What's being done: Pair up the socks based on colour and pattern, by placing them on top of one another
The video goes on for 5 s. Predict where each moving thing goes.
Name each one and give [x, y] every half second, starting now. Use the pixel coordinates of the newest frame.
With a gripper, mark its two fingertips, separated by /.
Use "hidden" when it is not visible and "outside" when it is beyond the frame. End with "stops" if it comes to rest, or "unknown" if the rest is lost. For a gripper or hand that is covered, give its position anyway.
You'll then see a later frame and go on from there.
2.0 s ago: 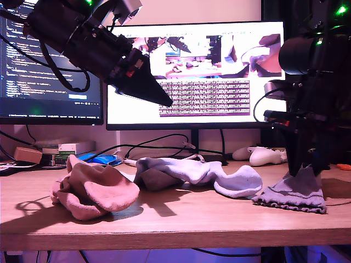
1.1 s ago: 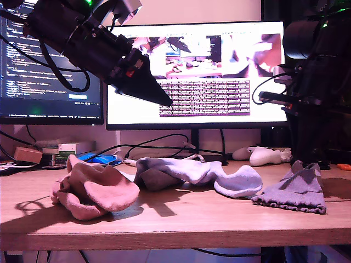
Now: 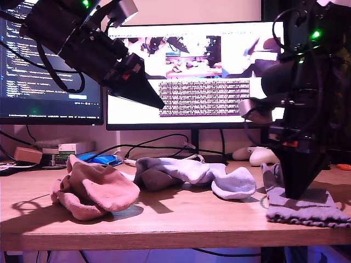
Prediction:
purple ruffled sock: [162, 176] [162, 176] [162, 176] [162, 176] [162, 176] [162, 176] [169, 166] [179, 149] [190, 105] [199, 74] [204, 61]
left gripper: [162, 108]/[165, 105] [162, 108]/[165, 105] [140, 107]/[142, 104] [148, 131]/[153, 128] [138, 168]/[154, 165] [142, 171]/[155, 168] [155, 156]/[163, 154] [173, 129]/[176, 127] [181, 74]/[185, 72] [189, 40]/[193, 37] [198, 24]/[202, 22]
right gripper: [289, 198]/[296, 199] [288, 192]/[294, 192] [259, 120]/[263, 120] [235, 118]/[240, 121] [237, 119]/[242, 121] [236, 118]/[242, 121] [228, 113]/[234, 116] [214, 105]/[222, 107] [215, 87]/[226, 94] [201, 59]/[215, 70] [201, 58]/[214, 69]

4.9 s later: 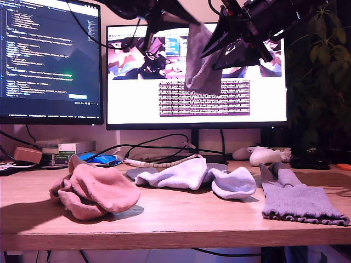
purple ruffled sock: [203, 62] [210, 57] [221, 58] [241, 69] [282, 98] [296, 72] [302, 53] [311, 69] [312, 73] [316, 66] [327, 61]
left gripper: [197, 25]/[200, 23] [205, 21]/[208, 18] [208, 29]/[211, 23] [208, 40]/[211, 32] [203, 48]/[206, 45] [174, 27]/[177, 25] [177, 26]/[180, 25] [175, 55]/[179, 53] [165, 85]/[169, 83] [138, 68]/[142, 66] [127, 55]/[130, 52]
right gripper: [200, 57]/[212, 69] [202, 60]/[219, 68] [226, 32]/[238, 40] [251, 13]/[258, 20] [263, 31]/[273, 37] [280, 8]/[286, 13] [288, 0]/[295, 0] [302, 9]/[309, 9] [302, 20]/[308, 18] [308, 12]/[314, 11] [324, 6]/[331, 6]

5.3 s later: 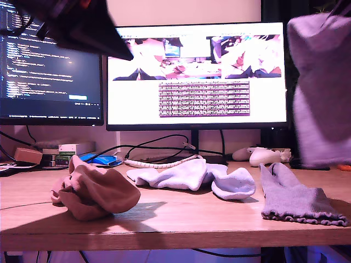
purple ruffled sock: [325, 92] [303, 117] [285, 136] [281, 149] [280, 170] [283, 169] [289, 153] [295, 137] [296, 130] [294, 130] [291, 130]
left gripper: [131, 61]/[133, 57] [131, 62]/[134, 57] [129, 64]/[133, 59] [127, 68]/[131, 63] [126, 70]/[130, 65] [126, 73]/[130, 68] [126, 75]/[130, 70] [126, 77]/[130, 73] [124, 78]/[128, 74] [121, 78]/[125, 73] [119, 77]/[122, 73]
right gripper: [323, 23]/[330, 23] [300, 41]/[307, 45] [281, 54]/[288, 62] [282, 76]/[289, 85] [285, 113]/[293, 120] [288, 111]/[297, 119] [292, 85]/[300, 92] [297, 59]/[304, 66] [297, 48]/[304, 55] [295, 46]/[302, 54] [292, 45]/[299, 53]

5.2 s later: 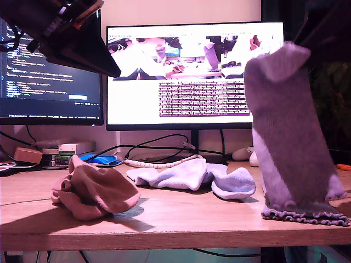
purple ruffled sock: [290, 130] [292, 159] [295, 168] [295, 175] [296, 179] [296, 180] [294, 177] [292, 174] [291, 173] stops
left gripper: [117, 77]/[121, 73] [117, 77]/[120, 73] [115, 80]/[119, 75] [114, 83]/[118, 78] [110, 90]/[114, 85] [109, 93]/[112, 88] [125, 74]/[128, 70] [188, 92]/[191, 88] [253, 107]/[256, 102] [295, 141]/[300, 135] [301, 151]/[314, 144]
right gripper: [291, 45]/[298, 53] [293, 102]/[300, 108] [294, 125]/[302, 128] [284, 138]/[296, 140] [282, 142]/[300, 147] [290, 147]/[300, 150] [290, 143]/[296, 141] [288, 140]/[293, 139] [286, 137]/[291, 137] stops

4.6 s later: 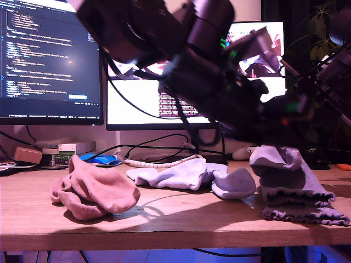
purple ruffled sock: [297, 197] [297, 197] [297, 197] [297, 197] [297, 197] [297, 197] [297, 197] [296, 198] [291, 199] [289, 199] [294, 199]
purple ruffled sock: [290, 173] [289, 173] [289, 176] [288, 177] [286, 180] [286, 175] [280, 170] [276, 171] [275, 172] [275, 171] [273, 169]
left gripper: [302, 149]/[307, 142] [301, 152]/[315, 145] [295, 171]/[302, 157] [292, 170]/[298, 158] [287, 174]/[292, 168] [287, 152]/[291, 148] [279, 136]/[283, 132] [272, 137]/[276, 133] [268, 141]/[271, 138] [268, 141]/[271, 137] [269, 135]/[273, 131]
right gripper: [285, 137]/[290, 136] [284, 137]/[288, 136] [279, 137]/[285, 138] [277, 135]/[284, 136] [288, 135]/[299, 139] [312, 145]/[326, 154] [310, 155]/[326, 162] [303, 174]/[322, 179] [301, 192]/[315, 197] [304, 186]/[311, 189] [303, 173]/[311, 177]

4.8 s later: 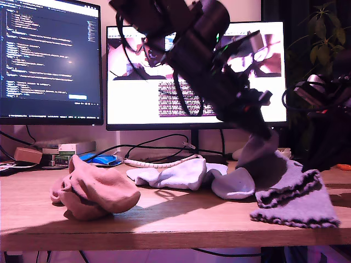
purple ruffled sock: [293, 197] [295, 201] [295, 202] [294, 202] [290, 203] stops
purple ruffled sock: [274, 169] [271, 167] [271, 167] [270, 168] [268, 168] [268, 169] [268, 169] [268, 169] [268, 169] [269, 169] [275, 156]
left gripper: [268, 140]/[271, 136] [270, 127]/[274, 123] [270, 126]/[274, 121] [269, 126]/[273, 122] [269, 126]/[273, 122] [269, 126]/[273, 122] [269, 127]/[273, 122] [268, 127]/[272, 123] [267, 128]/[271, 123] [266, 130]/[270, 126] [267, 115]/[271, 110]
right gripper: [302, 173]/[308, 175] [303, 174]/[315, 180] [308, 185]/[324, 191] [309, 193]/[327, 199] [303, 193]/[321, 199] [298, 186]/[314, 193] [299, 185]/[315, 193] [297, 187]/[314, 193] [298, 193]/[305, 196] [294, 186]/[300, 188] [298, 160]/[304, 163]

